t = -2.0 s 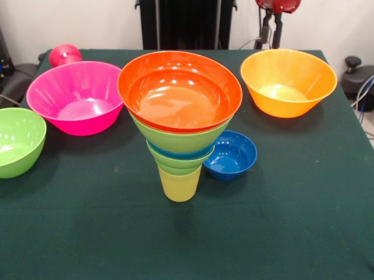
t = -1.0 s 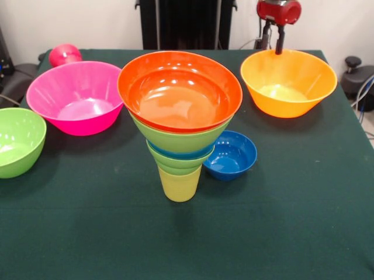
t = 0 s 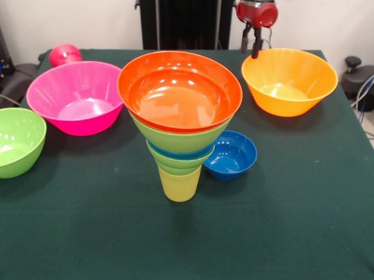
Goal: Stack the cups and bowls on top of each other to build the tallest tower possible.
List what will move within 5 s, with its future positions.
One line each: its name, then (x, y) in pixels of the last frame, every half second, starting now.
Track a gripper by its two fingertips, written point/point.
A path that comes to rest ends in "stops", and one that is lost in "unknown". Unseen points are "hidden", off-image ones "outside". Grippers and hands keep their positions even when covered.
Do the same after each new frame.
large yellow-orange bowl: (289, 81) (290, 82) (291, 83) (291, 83) (296, 84) (297, 85) (295, 85) (276, 72) (271, 83) stops
black two-finger gripper: (243, 53)/(254, 58) (247, 58)/(258, 64) (242, 66)/(250, 72) (240, 68)/(248, 75) (245, 69)/(254, 74) (253, 66)/(263, 72) (256, 65)/(268, 71) (236, 68)/(248, 73) (223, 55)/(233, 61) (224, 47)/(233, 52) (249, 43)/(260, 49)

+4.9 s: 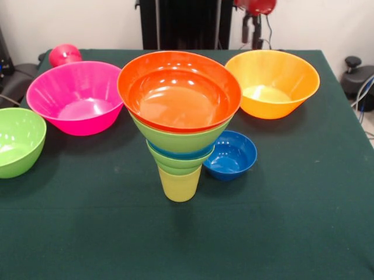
large yellow-orange bowl: (272, 83) (272, 83) (272, 83) (272, 83) (272, 83) (273, 85) (273, 86) (273, 85) (273, 81) (275, 79) (280, 79)
black two-finger gripper: (244, 43)/(255, 49) (266, 44)/(280, 50) (263, 47)/(278, 53) (250, 50)/(262, 56) (245, 51)/(257, 57) (245, 54)/(257, 61) (241, 60)/(254, 66) (237, 61)/(249, 68) (233, 63)/(245, 70) (232, 66)/(243, 73) (233, 67)/(244, 74)

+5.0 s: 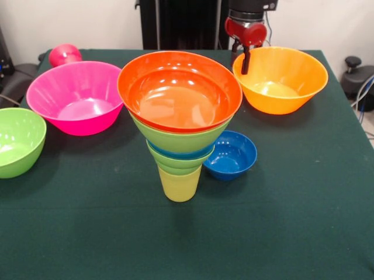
large yellow-orange bowl: (280, 79) (281, 80) (289, 82) (289, 85) (291, 87) (293, 87) (298, 67) (314, 45) (326, 17) (330, 4) (320, 1)
black two-finger gripper: (233, 67)/(244, 74) (236, 67)/(247, 74) (242, 68)/(251, 74) (250, 69)/(255, 74) (252, 69)/(256, 74) (255, 64)/(258, 69) (263, 39)/(266, 43) (277, 14)/(281, 18) outside outside outside

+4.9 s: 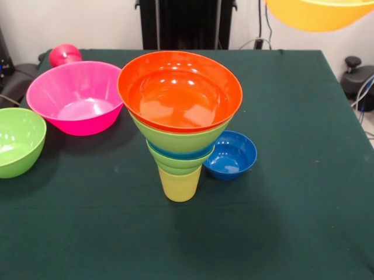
large yellow-orange bowl: (325, 1) (271, 0) (236, 0) (225, 1) (198, 5) (185, 5) (188, 5) (192, 5) (192, 5) (192, 7) (192, 12)

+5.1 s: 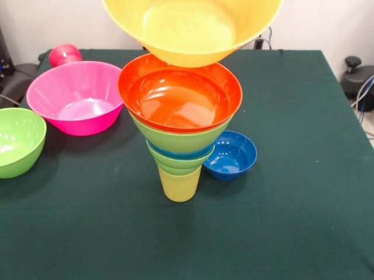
large yellow-orange bowl: (192, 13) (189, 16) (191, 20) (186, 22) (173, 21) (163, 21) (156, 21) (157, 21) (165, 23) (174, 24) (178, 25)

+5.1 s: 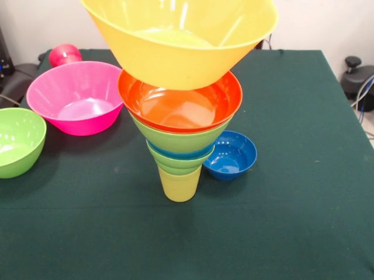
large yellow-orange bowl: (178, 25) (185, 24) (191, 26) (199, 27) (205, 26) (202, 27) (192, 33) (173, 38) (160, 41) (162, 41) (163, 40)

